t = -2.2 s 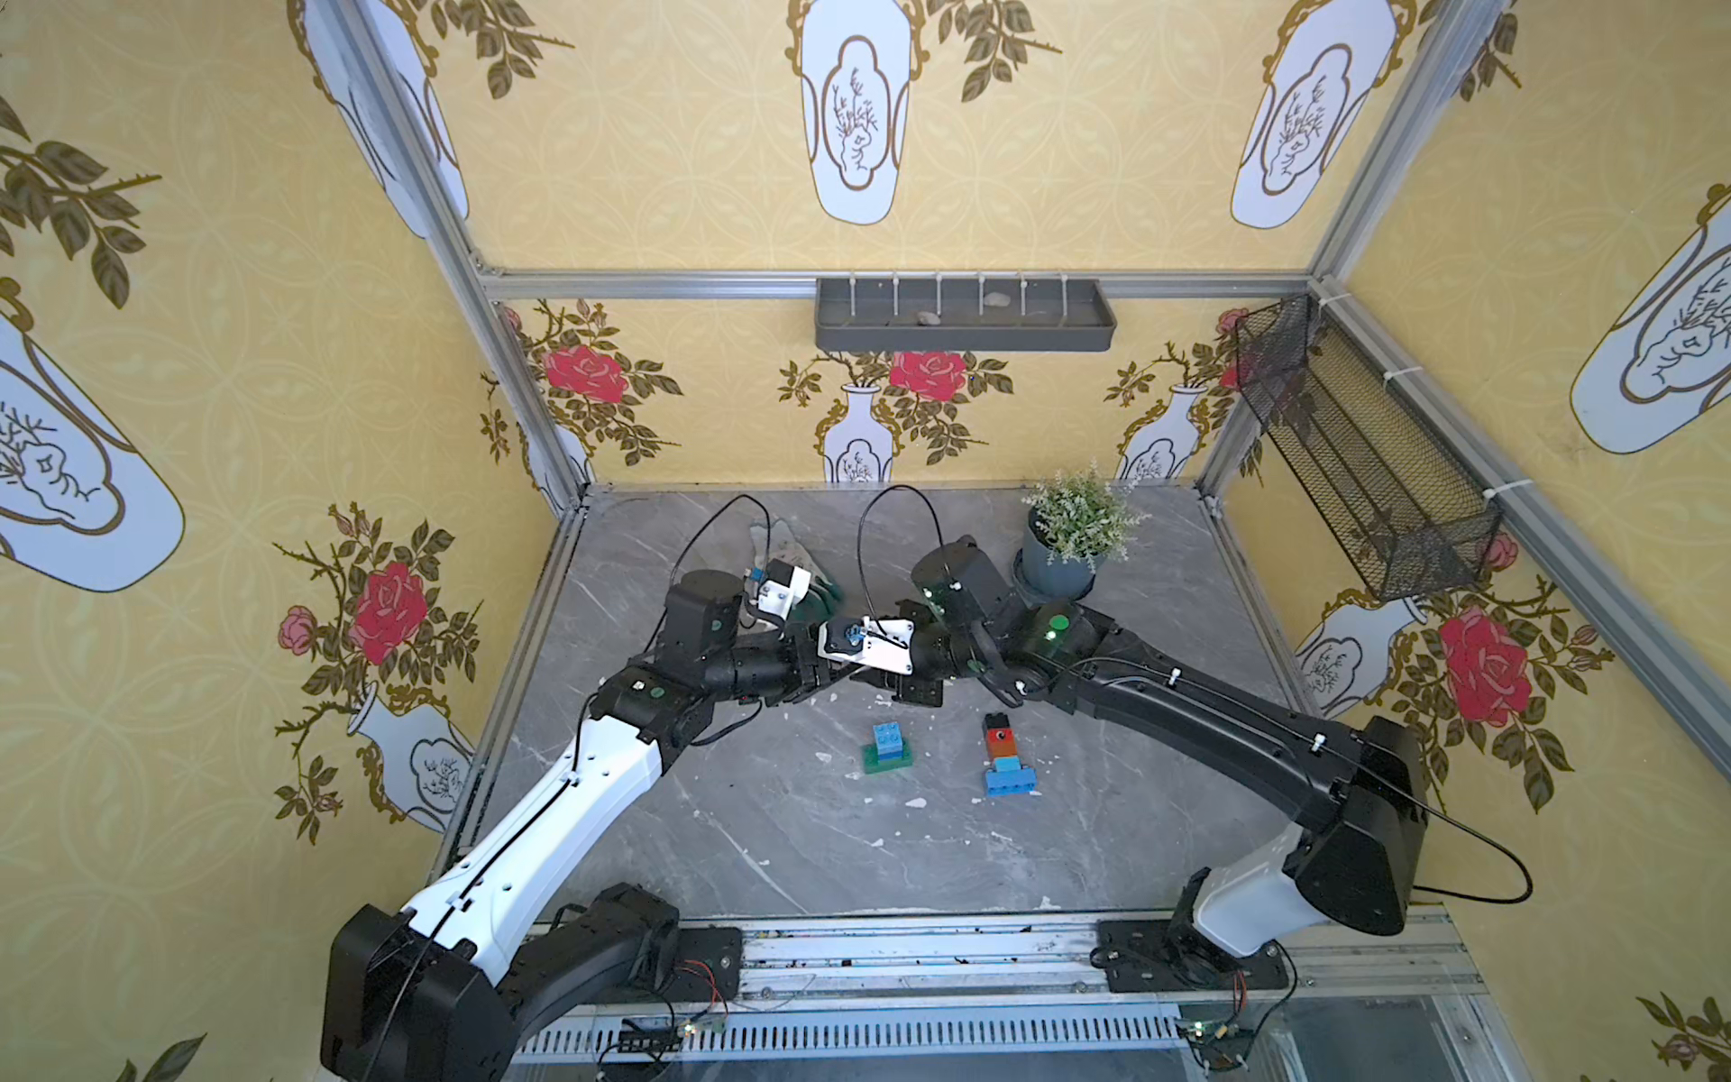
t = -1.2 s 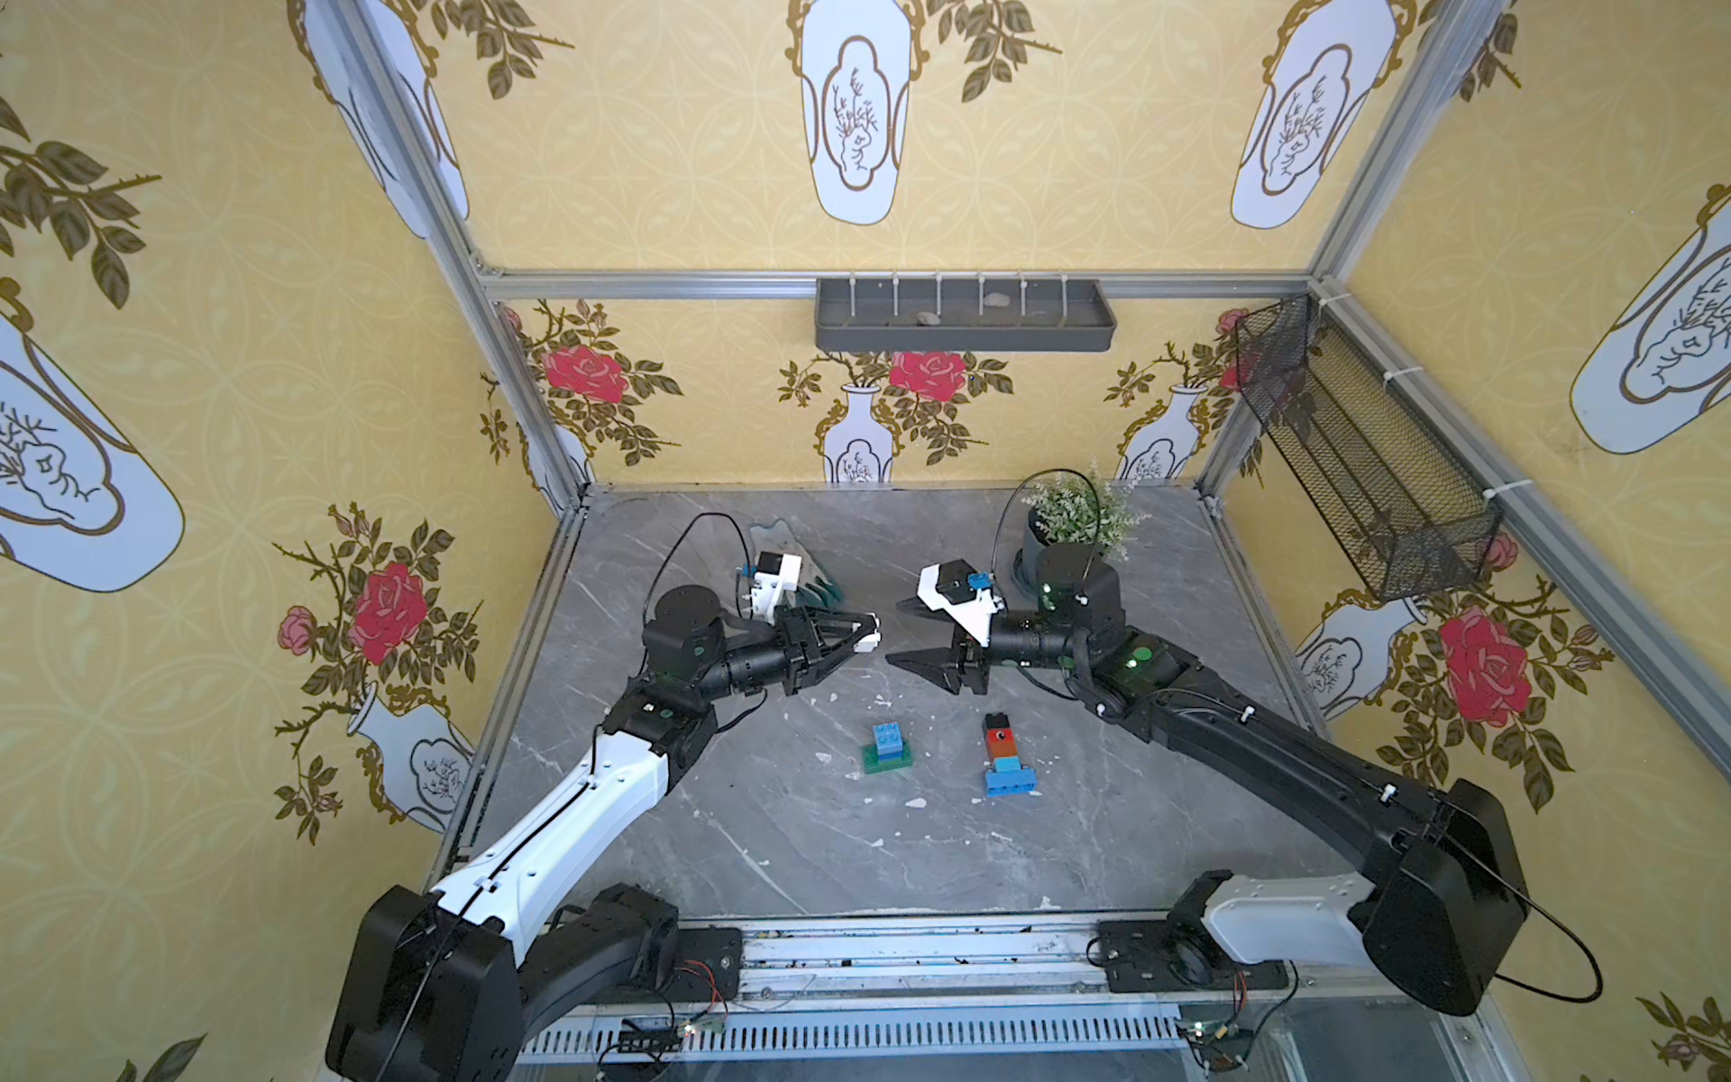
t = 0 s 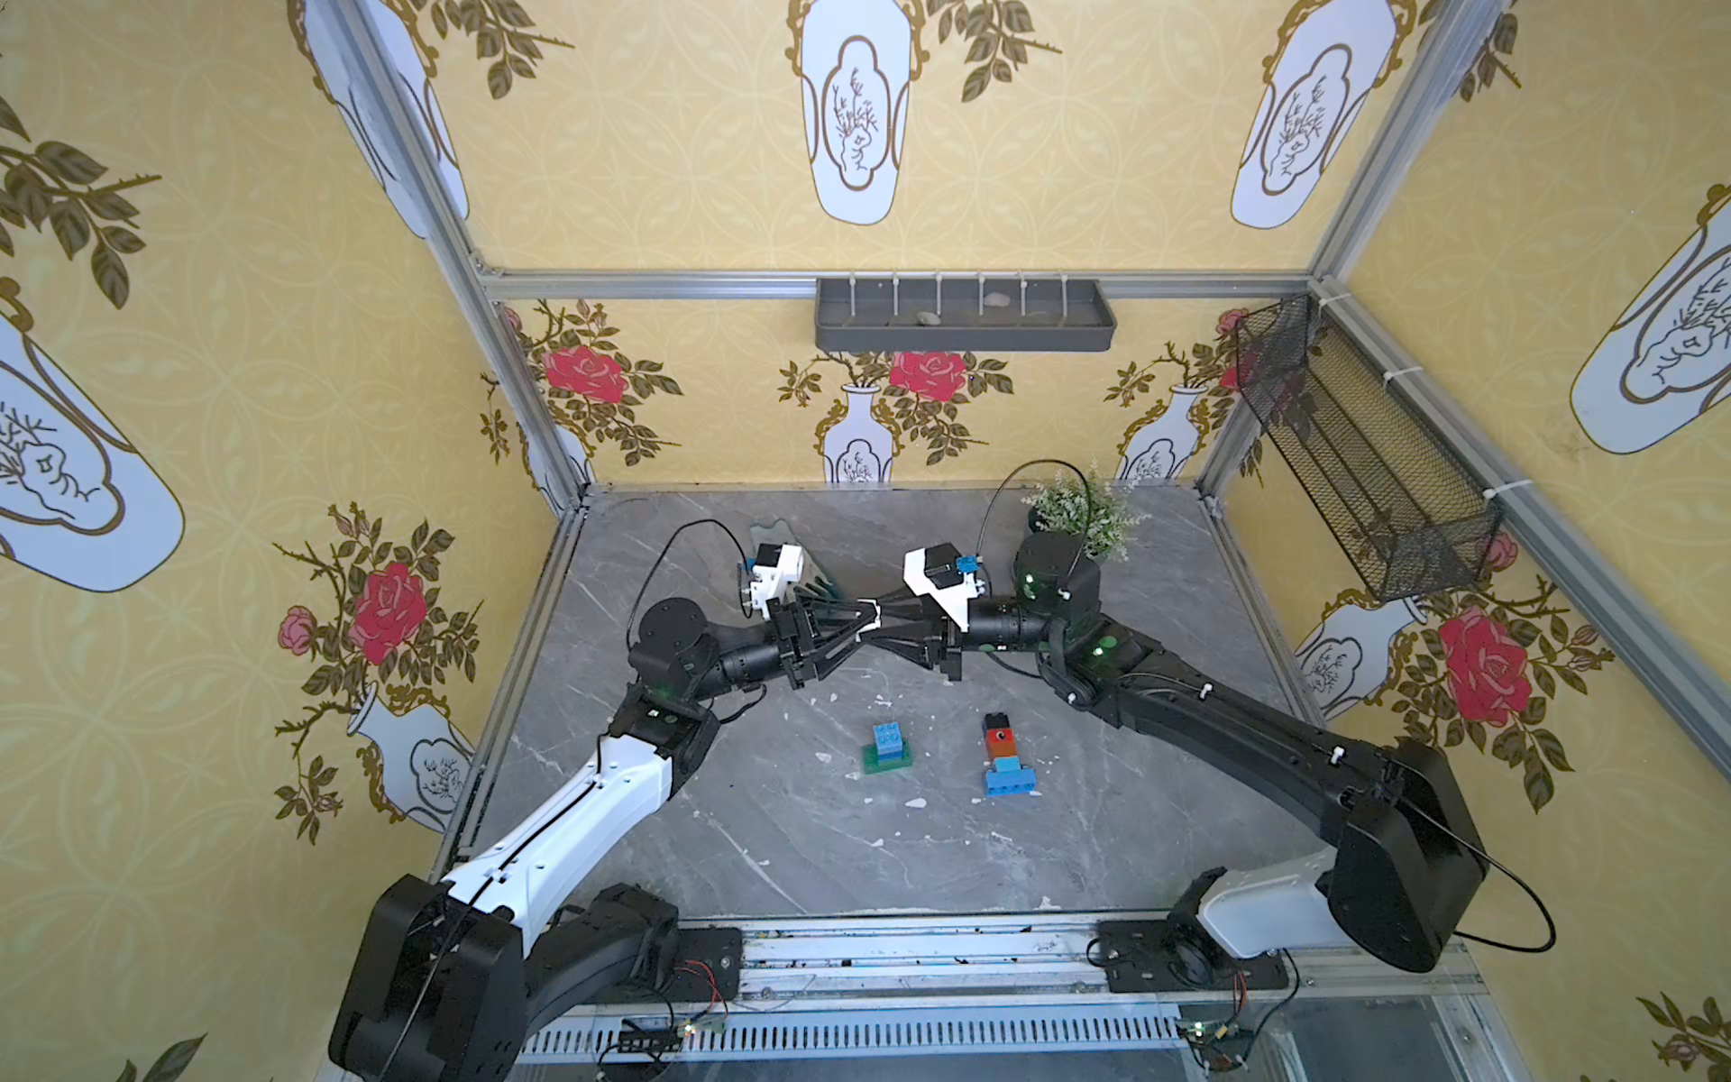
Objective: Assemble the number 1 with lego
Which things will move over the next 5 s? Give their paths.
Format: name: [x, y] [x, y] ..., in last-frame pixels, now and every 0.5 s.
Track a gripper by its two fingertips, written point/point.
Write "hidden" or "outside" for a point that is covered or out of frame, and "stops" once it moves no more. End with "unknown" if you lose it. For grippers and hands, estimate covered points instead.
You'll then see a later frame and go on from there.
white lego brick: [871, 619] [898, 617] [879, 687] [882, 720] hidden hidden hidden hidden hidden hidden hidden
robot's left gripper: [875, 627]/[874, 612] [809, 649]/[818, 621] [748, 724]/[763, 687] [738, 743]/[754, 704] [736, 753]/[751, 713] [733, 758]/[748, 719] [731, 762]/[746, 722] [731, 763]/[746, 723] [731, 763]/[746, 723] [732, 764]/[748, 724] [752, 746]/[773, 709]
robot's right gripper: [861, 635]/[864, 608] [892, 636]/[897, 611] [887, 702]/[886, 677] [893, 728]/[888, 704] [895, 736]/[890, 713] [897, 740]/[890, 718] [897, 744]/[891, 722] [894, 743]/[889, 721] [891, 757]/[884, 728] [884, 756]/[874, 714] [864, 727]/[868, 689]

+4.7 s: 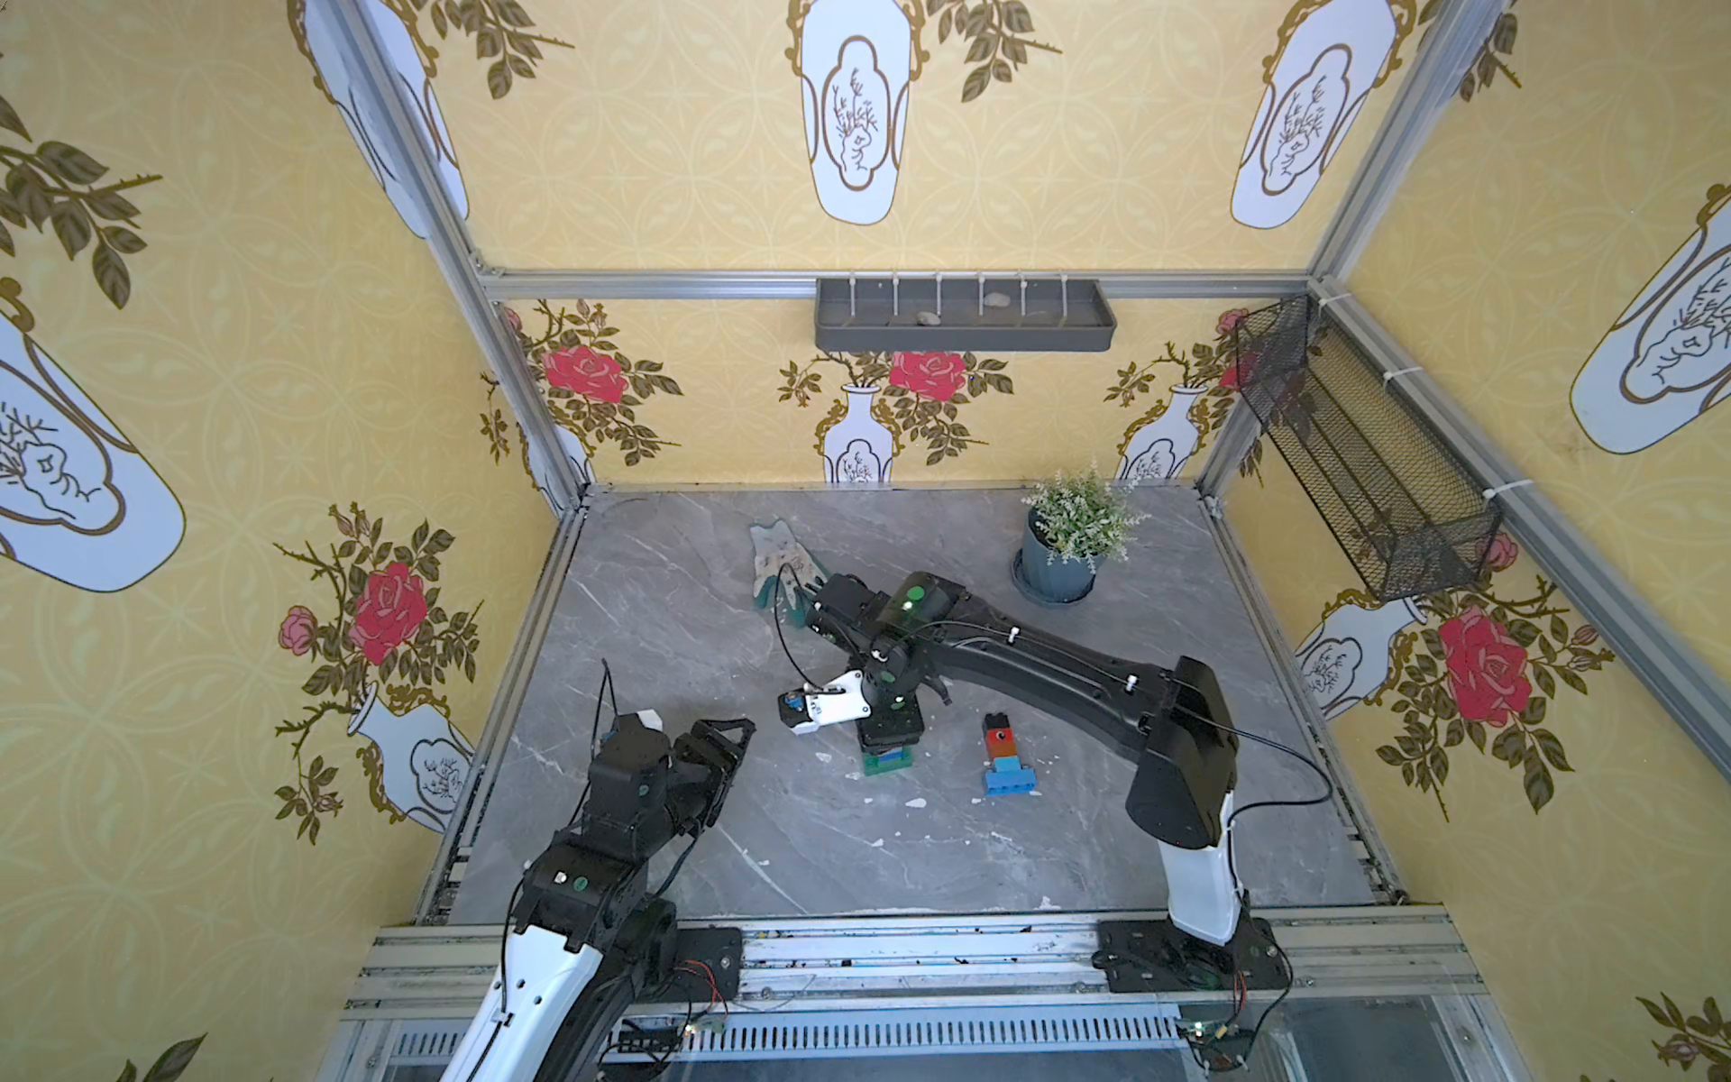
robot's left gripper: [734, 765]/[751, 724] [776, 726]/[800, 694] [845, 733]/[876, 711] [856, 742]/[882, 724] [861, 744]/[883, 727] [867, 742]/[883, 728] [871, 742]/[882, 732] [875, 743]/[884, 737] [878, 739]/[887, 733] [867, 735]/[883, 727] [842, 715]/[871, 701]
robot's right gripper: [875, 752]/[866, 708] [886, 692]/[901, 671] [921, 662]/[939, 666] [891, 713]/[905, 716] [890, 715]/[903, 718] [884, 727]/[898, 728] [884, 731]/[895, 732] [887, 737]/[897, 736] [889, 734]/[899, 733] [883, 724]/[904, 722] [880, 749]/[909, 732]

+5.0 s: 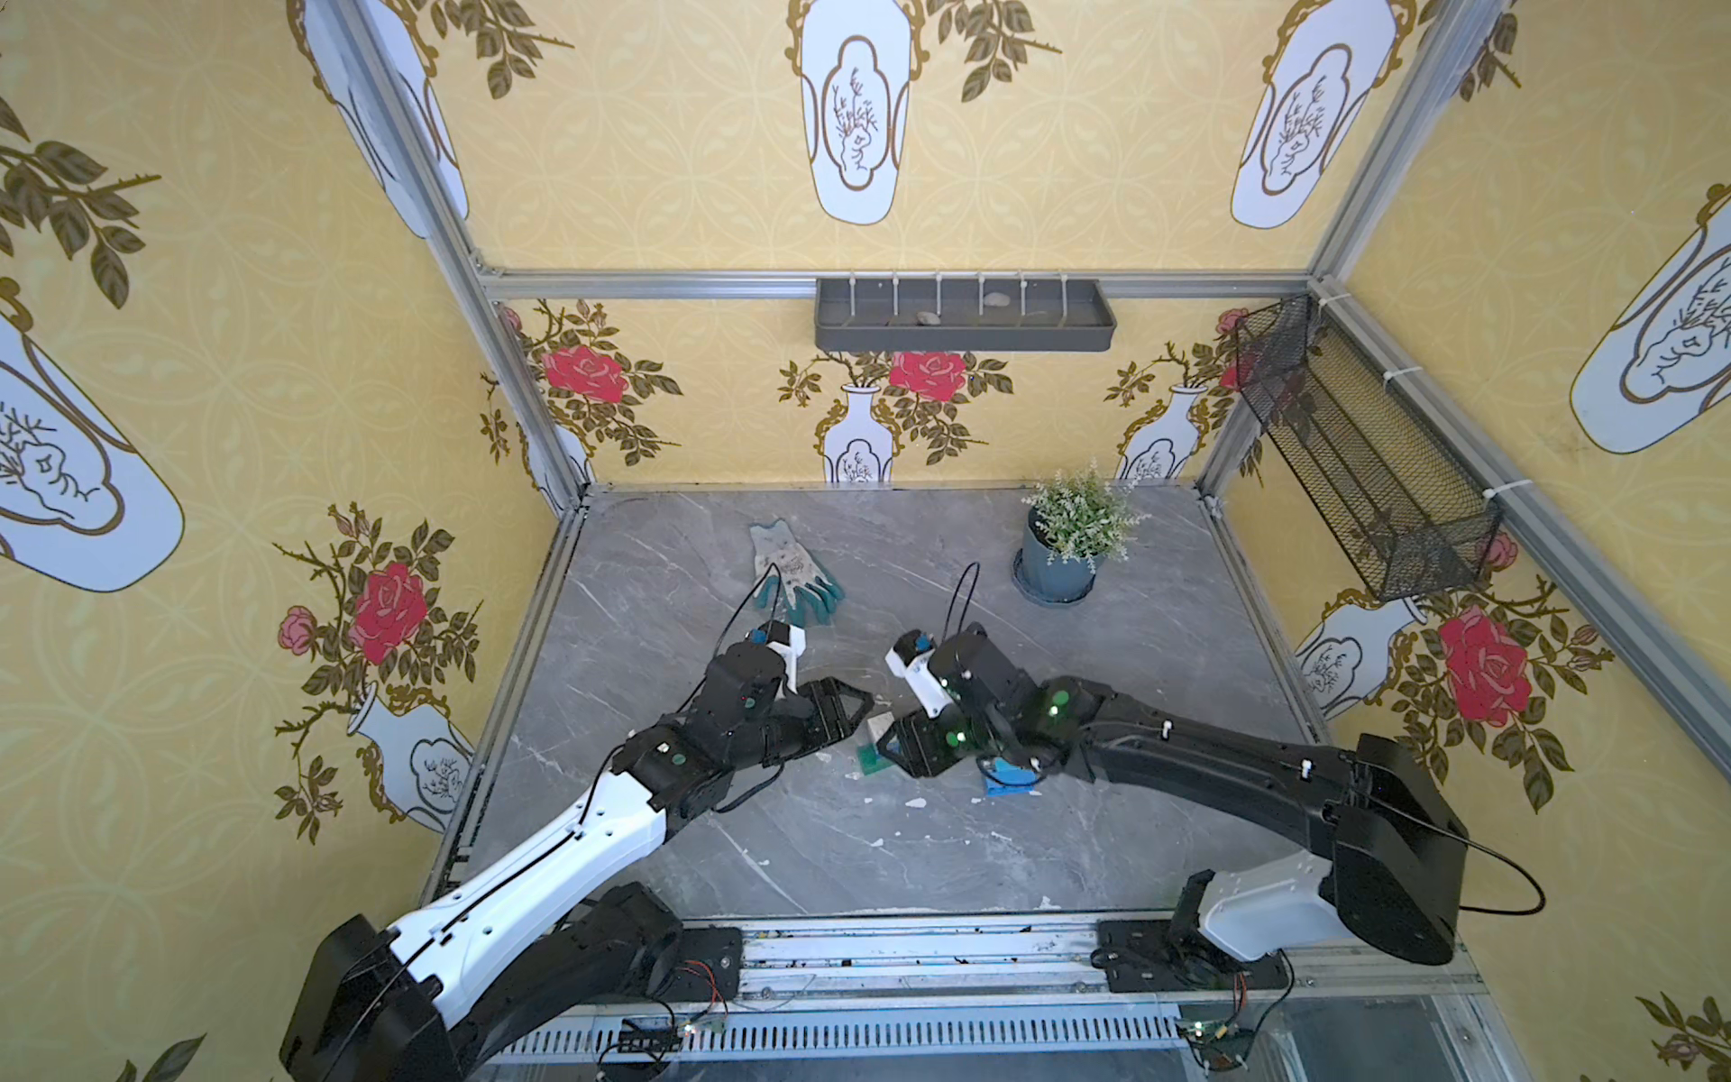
white lego brick: [882, 725] [882, 725] [882, 725] [883, 722] [885, 718] [889, 712] hidden hidden hidden hidden [928, 725]
green and blue lego stack: [882, 752] [882, 752] [882, 752] [883, 749] [885, 746] [889, 742] [885, 735] [908, 751] [930, 767] stops
robot's left gripper: [842, 715]/[871, 701] [773, 721]/[805, 704] [764, 729]/[797, 709] [765, 730]/[798, 709] [765, 734]/[796, 710] [763, 738]/[794, 714] [758, 738]/[790, 714] [742, 758]/[772, 729] [745, 765]/[774, 736] [743, 761]/[772, 732] [740, 748]/[773, 717]
robot's right gripper: [880, 749]/[909, 732] [875, 785]/[906, 755] [873, 751]/[906, 728] [873, 745]/[904, 723] [875, 737]/[902, 719] [877, 728]/[898, 715] [866, 706]/[886, 694] [893, 738]/[917, 732] [910, 753]/[933, 750] [918, 754]/[947, 751] [909, 732]/[954, 730]

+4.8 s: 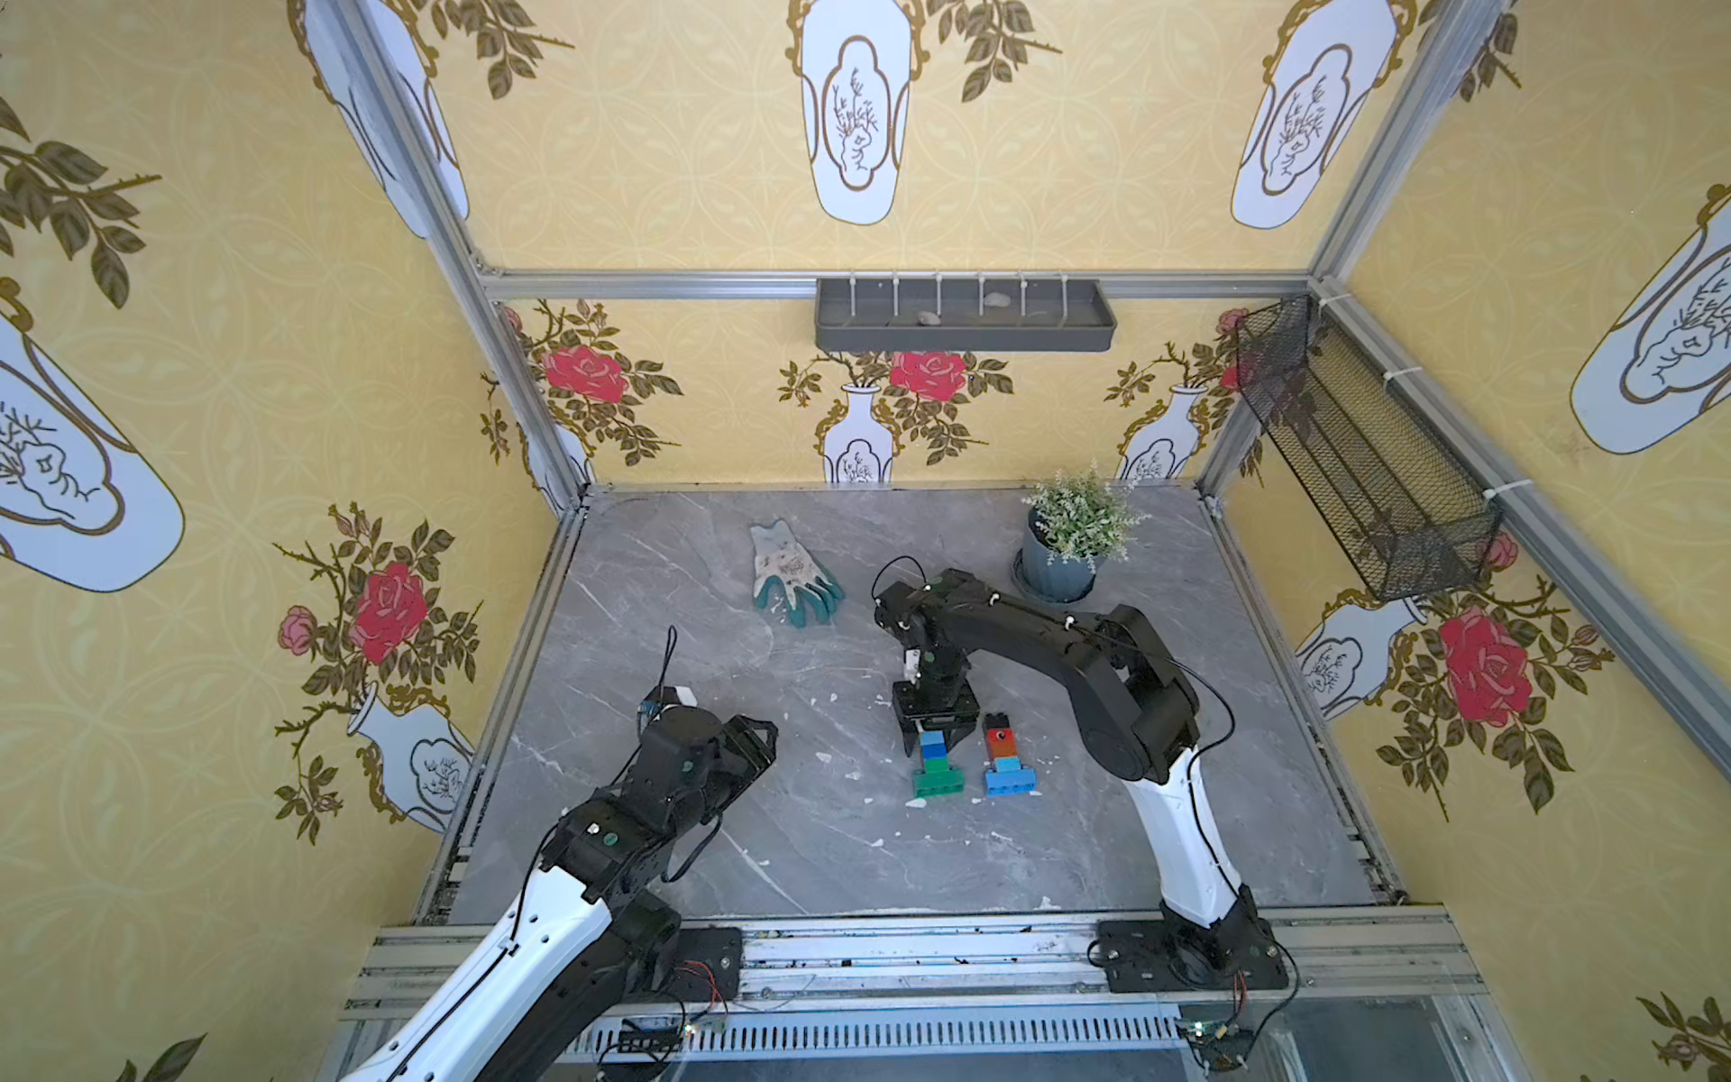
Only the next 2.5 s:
robot's left gripper: [744, 757]/[773, 728] [696, 701]/[741, 668] [578, 658]/[648, 624] [609, 670]/[680, 660] [620, 656]/[690, 651] [617, 657]/[687, 651]
robot's right gripper: [910, 752]/[946, 748] [963, 667]/[1009, 671] [1124, 653]/[1175, 662] [1130, 596]/[1177, 600] [1127, 675]/[1180, 683] [1132, 654]/[1194, 665]

